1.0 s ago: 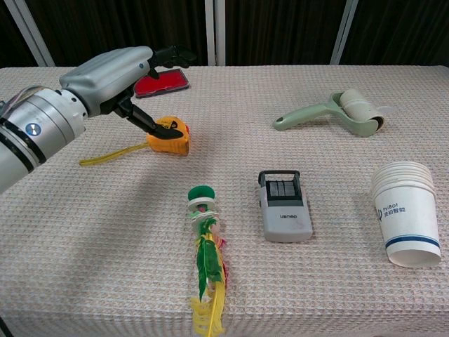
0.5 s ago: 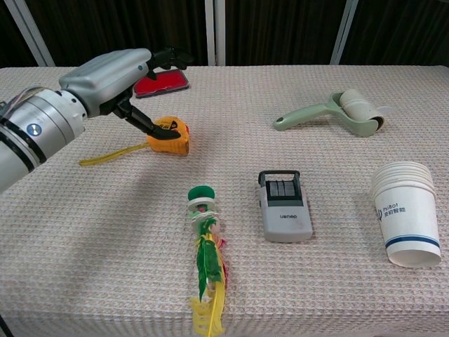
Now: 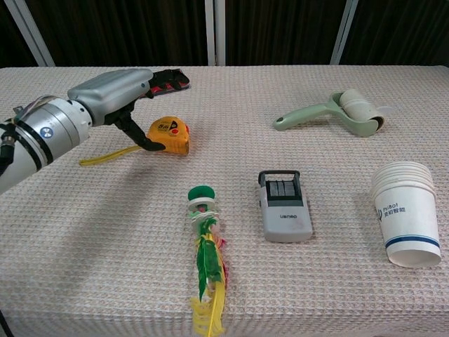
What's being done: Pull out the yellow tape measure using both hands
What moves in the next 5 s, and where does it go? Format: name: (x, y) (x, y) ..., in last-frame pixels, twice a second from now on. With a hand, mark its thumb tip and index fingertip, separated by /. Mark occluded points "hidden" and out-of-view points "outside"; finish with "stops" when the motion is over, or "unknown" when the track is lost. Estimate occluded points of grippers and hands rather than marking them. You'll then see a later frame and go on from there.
yellow tape measure: (169, 136) (168, 136) (168, 136) (168, 136) (168, 136) (172, 128) (192, 80) (218, 46) (228, 45) (232, 46) (232, 48)
left robot hand: (164, 147)/(188, 81) (162, 145)/(189, 96) (154, 147)/(183, 110) (157, 147)/(184, 116) (159, 148)/(184, 120) (165, 142)/(185, 112) (190, 95)/(195, 59) (218, 62)/(213, 26) (229, 61)/(220, 25) (236, 63)/(226, 26) (237, 64)/(227, 27)
right robot hand: outside outside outside outside outside outside (362, 25)/(382, 0) (296, 45)/(305, 0) (267, 28)/(276, 0) (252, 25)/(258, 8) (249, 24)/(252, 13)

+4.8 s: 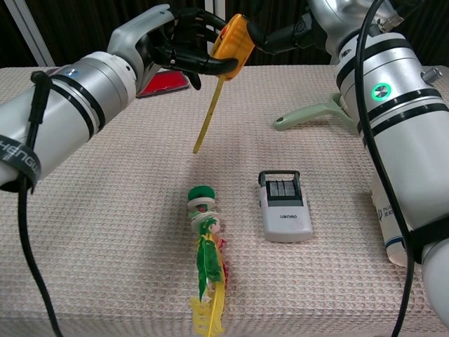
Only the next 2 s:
yellow tape measure: (233, 47) (232, 48) (223, 55) (155, 87) (100, 112)
left robot hand: (237, 64)/(227, 27) (236, 65)/(225, 27) (224, 72)/(215, 34) (153, 103)/(153, 65) (97, 128)/(105, 90)
right robot hand: (249, 25)/(253, 12) (248, 20)/(251, 14) (265, 1)/(267, 0) outside outside

